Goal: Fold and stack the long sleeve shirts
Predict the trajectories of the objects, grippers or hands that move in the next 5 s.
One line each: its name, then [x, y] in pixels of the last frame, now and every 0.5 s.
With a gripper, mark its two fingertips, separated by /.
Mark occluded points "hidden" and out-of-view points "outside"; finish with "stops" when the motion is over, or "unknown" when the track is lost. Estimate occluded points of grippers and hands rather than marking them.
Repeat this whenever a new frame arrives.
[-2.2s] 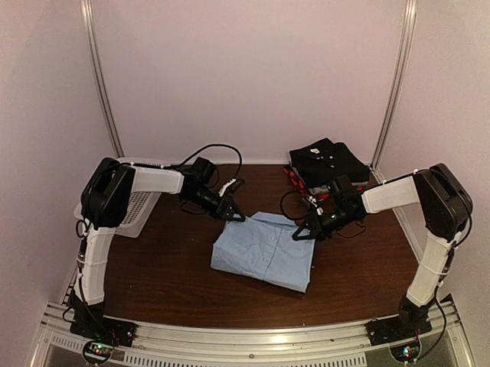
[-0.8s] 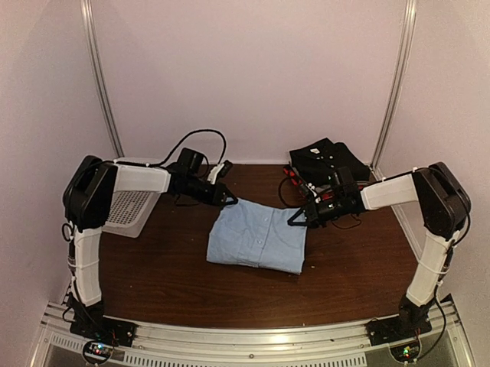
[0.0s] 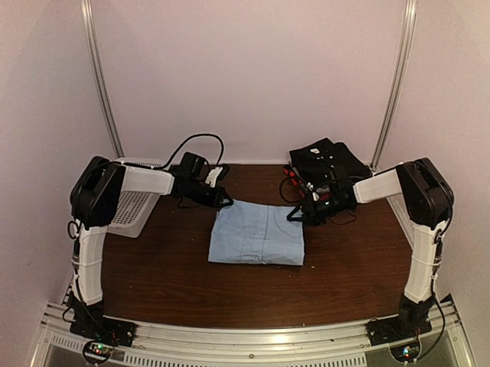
light blue shirt: [256, 233] [256, 233] [256, 234] [256, 235] [256, 236] [256, 236] [255, 241] [255, 250] [256, 258] [256, 258] [250, 261]
robot's left gripper: [232, 203]/[232, 203] [226, 201]/[233, 202] [214, 182]/[224, 184] [229, 231]/[238, 235] [224, 232]/[235, 236] [220, 212]/[232, 216] [216, 224]/[227, 227] [213, 221]/[225, 224] [218, 235]/[230, 240] [227, 254]/[240, 260] [226, 256]/[238, 263]
robot's right gripper: [289, 218]/[295, 221] [303, 205]/[314, 207] [280, 237]/[290, 235] [280, 255]/[289, 252] [283, 248]/[294, 243] [270, 205]/[289, 200] [260, 212]/[275, 208] [280, 240]/[294, 238] [286, 217]/[305, 216] [274, 232]/[289, 234] [269, 239]/[279, 241]

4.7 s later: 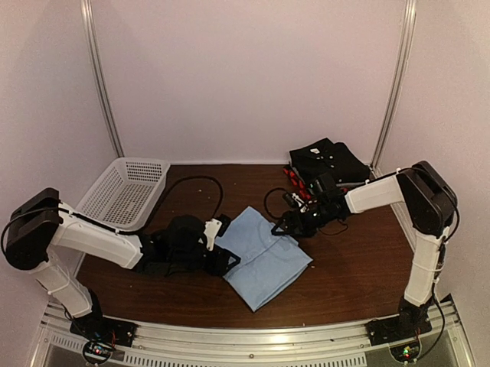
light blue shirt: [256, 258] [247, 263] [243, 267] [270, 244] [332, 211] [329, 235] [305, 256] [286, 257] [286, 257] [277, 257] [249, 258]
robot's left gripper: [227, 254]/[239, 260] [226, 261]/[239, 268] [227, 266]/[240, 274] [222, 254]/[237, 262] [204, 228]/[227, 236] [191, 227]/[216, 235] [165, 218]/[191, 223] [166, 220]/[191, 224] [192, 230]/[215, 235] [195, 231]/[217, 236] [186, 226]/[211, 230]
robot's right gripper: [272, 233]/[286, 235] [264, 245]/[271, 247] [252, 254]/[257, 256] [280, 230]/[281, 230] [347, 185]/[349, 185] [336, 201]/[338, 200] [247, 274]/[258, 262] [250, 271]/[272, 253] [313, 245]/[338, 244] [306, 266]/[326, 267] [242, 297]/[262, 290]

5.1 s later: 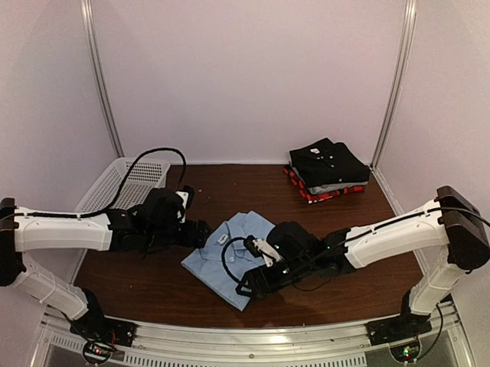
light blue shirt: [241, 258] [241, 258] [241, 258] [241, 258] [241, 258] [241, 258] [241, 258] [241, 258] [239, 262] [236, 267] [234, 271]
stack of folded black, grey and red shirts: [327, 170] [327, 170] [327, 170] [327, 176] [329, 194] [326, 198] [323, 201] stops
robot's left gripper: [186, 226]/[210, 231] [186, 231]/[210, 235] [188, 233]/[212, 238] [190, 235]/[214, 240] [190, 236]/[214, 241] [188, 239]/[212, 245] [183, 256]/[208, 256] [186, 279]/[208, 272] [191, 277]/[210, 269] [187, 268]/[206, 260] [176, 274]/[197, 266]
robot's right gripper: [238, 290]/[258, 282] [293, 199]/[315, 199] [321, 150]/[340, 154] [320, 171]/[337, 173] [321, 194]/[340, 196] [317, 182]/[339, 183] [278, 187]/[300, 182] [253, 230]/[272, 222] [261, 242]/[280, 235] [264, 275]/[281, 273] [275, 263]/[295, 263]

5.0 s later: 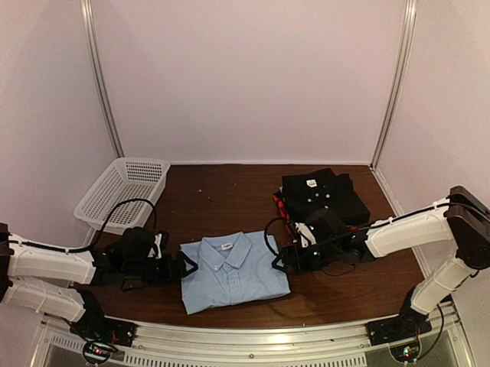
light blue shirt: [234, 271] [234, 271] [237, 272] [273, 235] [310, 198] [324, 193] [328, 190] [326, 195] stops
robot's left gripper: [176, 274]/[197, 266] [187, 278]/[199, 272] [201, 272]/[202, 272] [226, 204]/[227, 204] [284, 169]/[285, 169] [296, 194]/[296, 194] [301, 185]/[301, 185] [287, 206]/[296, 205] [267, 174]/[284, 175] [214, 176]/[239, 181] [162, 173]/[192, 176]
robot's right gripper: [275, 263]/[295, 263] [262, 258]/[276, 260] [264, 266]/[267, 267] [291, 200]/[291, 200] [341, 171]/[341, 171] [351, 187]/[352, 187] [355, 184]/[356, 184] [371, 167]/[383, 173] [328, 180]/[341, 181] [326, 207]/[340, 206] [341, 167]/[363, 167]

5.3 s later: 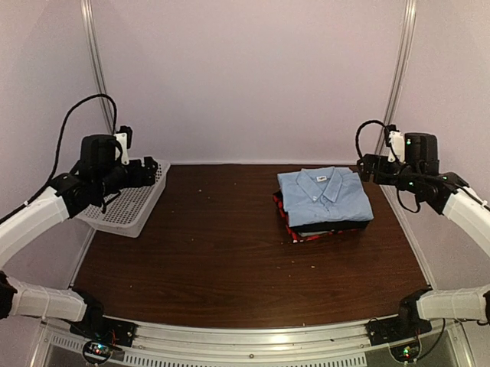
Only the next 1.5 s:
robot's left gripper: [129, 167]/[158, 166] [118, 161]/[146, 162] stops
robot's right gripper: [358, 162]/[385, 165] [367, 163]/[395, 166] stops

